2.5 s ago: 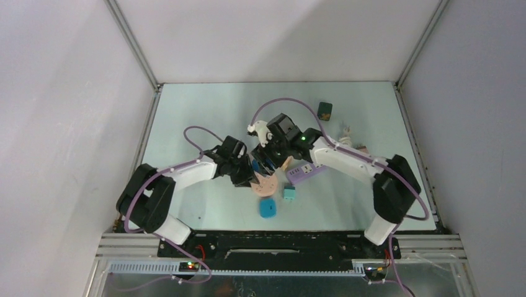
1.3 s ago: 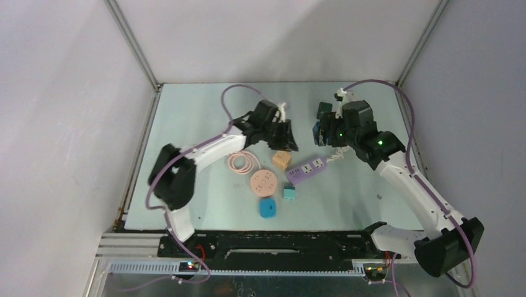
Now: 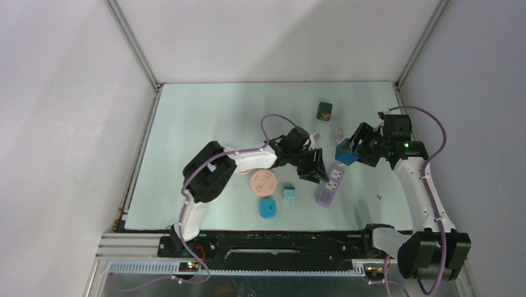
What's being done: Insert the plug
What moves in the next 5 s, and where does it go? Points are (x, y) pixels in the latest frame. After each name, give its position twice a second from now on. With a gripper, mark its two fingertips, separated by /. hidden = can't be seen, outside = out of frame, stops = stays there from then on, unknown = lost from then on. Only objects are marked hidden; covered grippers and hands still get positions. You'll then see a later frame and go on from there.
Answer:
blue cube plug adapter: (346, 153) (343, 154) (340, 159) (347, 166) (357, 172) (358, 183) (342, 172) (334, 164) (328, 156) (328, 151) (329, 148)
purple power strip: (330, 185) (330, 185) (330, 185) (330, 185) (330, 185) (330, 185) (317, 179) (309, 175) (310, 171) stops
robot's left gripper: (320, 181)/(329, 180) (307, 163)/(315, 164) (294, 163)/(303, 166) (309, 181)/(316, 182) (344, 202)/(350, 200) (318, 174)/(326, 175) (296, 174)/(304, 175) (287, 171)/(296, 172) (295, 176)/(303, 177) (316, 183)/(323, 184) (298, 159)/(305, 160)
robot's right gripper: (342, 149)/(354, 157) (339, 151)/(350, 161) (338, 154)/(348, 163) (340, 164)/(355, 171) (352, 167)/(367, 175) (353, 176)/(368, 185) (337, 168)/(352, 174) (328, 158)/(342, 164) (322, 153)/(335, 159) (319, 147)/(333, 152) (328, 143)/(343, 147)

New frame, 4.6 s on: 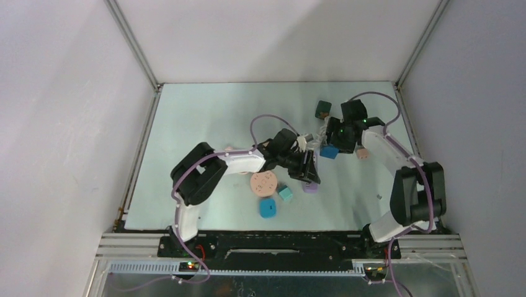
blue cube plug adapter: (330, 150) (329, 148) (316, 150) (315, 151) (313, 152) stops
robot's left gripper: (312, 181)/(320, 181) (286, 153)/(294, 154) (262, 154)/(272, 156) (255, 153)/(266, 155) stops
robot's right gripper: (323, 146)/(337, 151) (322, 144)/(338, 147) (309, 148)/(325, 150) (307, 148)/(322, 150) (306, 149)/(321, 151) (306, 152)/(320, 154) (307, 152)/(323, 154) (308, 153)/(323, 156) (309, 152)/(323, 155) (307, 157)/(322, 159) (305, 158)/(320, 159)

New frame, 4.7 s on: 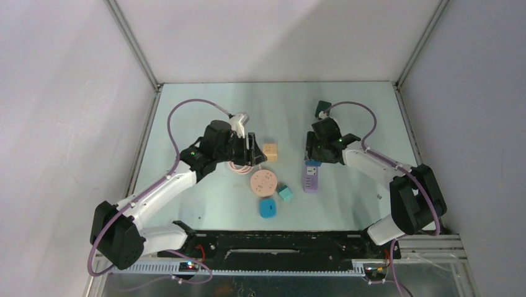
blue cube plug adapter: (313, 158) (307, 151) stops
purple power strip: (311, 171) (306, 164) (304, 162) (303, 160) (302, 160) (303, 163) stops
robot's left gripper: (255, 157)/(266, 158) (255, 157)/(266, 158) (254, 157)/(265, 159) (254, 158)/(265, 160) (254, 155)/(265, 157) (257, 149)/(269, 150) (262, 142)/(274, 143) (264, 138)/(276, 139) (284, 140)/(294, 137) (295, 147)/(303, 144) (298, 150)/(306, 147)
robot's right gripper: (307, 158)/(322, 159) (302, 155)/(316, 157) (297, 152)/(312, 153) (296, 156)/(311, 155) (296, 156)/(311, 156) (298, 177)/(319, 174) (309, 157)/(331, 157) (305, 139)/(306, 139) (310, 139)/(322, 142) (308, 144)/(314, 146) (311, 145)/(313, 146)

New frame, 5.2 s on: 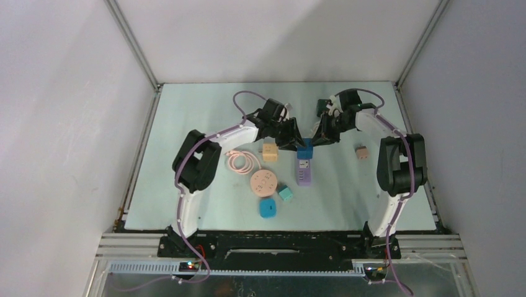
orange cube plug adapter: (270, 153) (270, 153) (270, 153) (270, 153) (270, 153) (268, 155) (271, 144) (274, 134) (274, 125) (274, 138) (275, 140)
robot's left gripper: (298, 150)/(306, 147) (299, 150)/(306, 147) (293, 142)/(306, 138) (257, 130)/(273, 128) (260, 147)/(279, 148) (262, 151)/(276, 153) (264, 143)/(277, 142) (269, 134)/(275, 128) (273, 130)/(271, 118) (276, 140)/(271, 131) (277, 144)/(272, 138)
robot's right gripper: (311, 145)/(313, 146) (311, 147)/(313, 148) (310, 147)/(312, 148) (310, 150)/(325, 157) (318, 137)/(336, 144) (320, 139)/(338, 145) (310, 142)/(328, 144) (296, 143)/(308, 137) (292, 138)/(302, 128) (297, 153)/(299, 126) (295, 158)/(293, 128)

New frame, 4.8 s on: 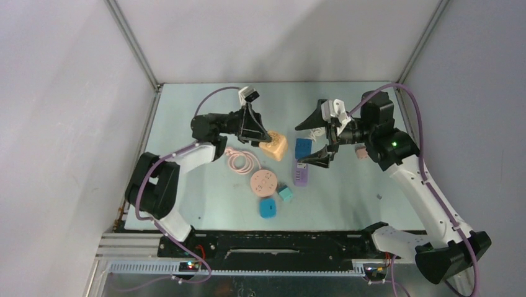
orange cube plug adapter: (274, 145) (277, 129) (269, 151) (265, 182) (270, 190) (270, 190) (279, 169) (291, 159) (298, 162) stops
robot's left gripper: (277, 144)/(272, 139) (280, 120)/(279, 116) (258, 146)/(265, 151) (264, 180)/(266, 188) (271, 180)/(272, 188) (272, 180)/(273, 188) (253, 143)/(267, 160) (228, 133)/(250, 141) (252, 144)/(271, 146) (269, 153)/(286, 152) (281, 154)/(296, 152)
robot's right gripper: (297, 159)/(295, 129) (294, 153)/(295, 124) (297, 159)/(295, 128) (289, 194)/(275, 164) (276, 204)/(262, 178) (270, 198)/(261, 180) (273, 180)/(271, 161) (290, 156)/(298, 141) (297, 170)/(303, 157) (293, 163)/(299, 150) (293, 165)/(299, 152)

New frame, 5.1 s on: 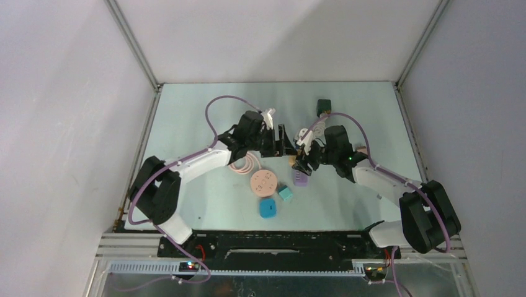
robot's left gripper: (283, 155)/(297, 153) (284, 158)/(299, 156) (288, 164)/(299, 163) (290, 162)/(302, 161) (290, 155)/(303, 154) (295, 156)/(309, 155) (293, 153)/(306, 155) (293, 152)/(306, 154) (290, 151)/(304, 153) (293, 152)/(306, 153) (295, 151)/(309, 153)
robot's right gripper: (293, 166)/(298, 153) (289, 168)/(295, 154) (287, 171)/(293, 157) (287, 170)/(296, 154) (306, 157)/(326, 143) (331, 147)/(354, 148) (331, 151)/(353, 153) (326, 154)/(347, 157) (328, 155)/(347, 161) stops

